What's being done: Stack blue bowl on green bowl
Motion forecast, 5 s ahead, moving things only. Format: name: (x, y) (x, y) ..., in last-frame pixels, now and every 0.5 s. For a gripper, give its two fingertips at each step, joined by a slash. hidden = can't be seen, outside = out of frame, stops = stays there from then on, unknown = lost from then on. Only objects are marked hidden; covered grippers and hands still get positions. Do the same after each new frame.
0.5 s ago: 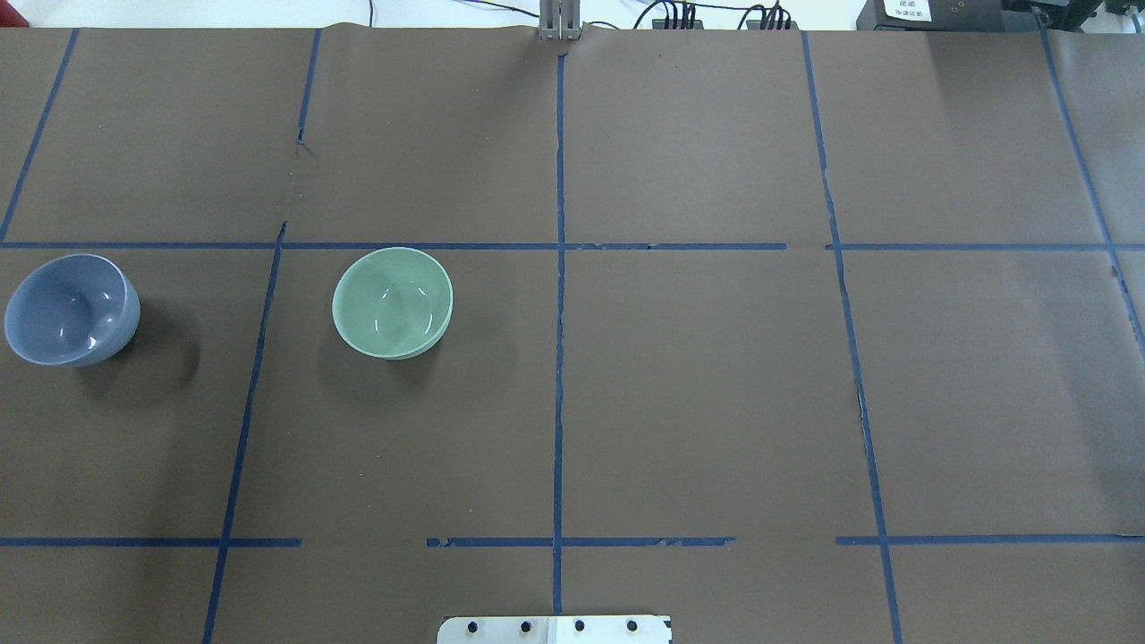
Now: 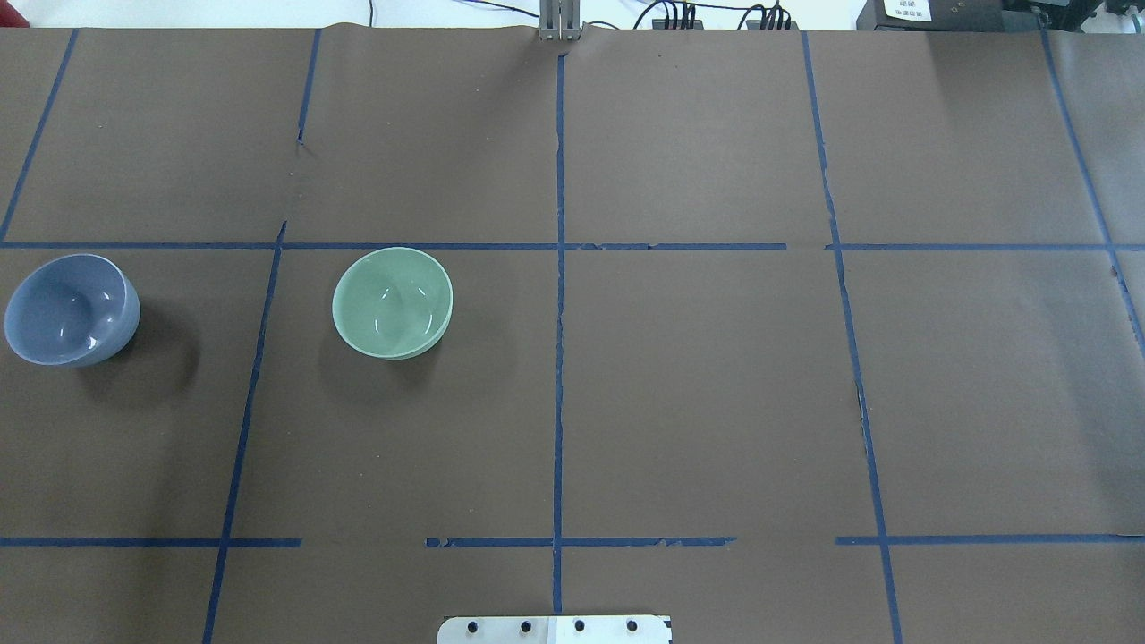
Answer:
blue bowl: (72, 311) (72, 311) (72, 311) (72, 311) (72, 311) (72, 312) (81, 303) (115, 265) (211, 235) (344, 274) (385, 291)
black robot gripper: outside outside outside (10, 310)/(0, 322) (31, 314)/(0, 331) (33, 318)/(4, 331) (30, 305)/(18, 311) (57, 271)/(46, 276) (151, 250)/(141, 256) (289, 293)/(279, 299) (333, 312)/(323, 318)

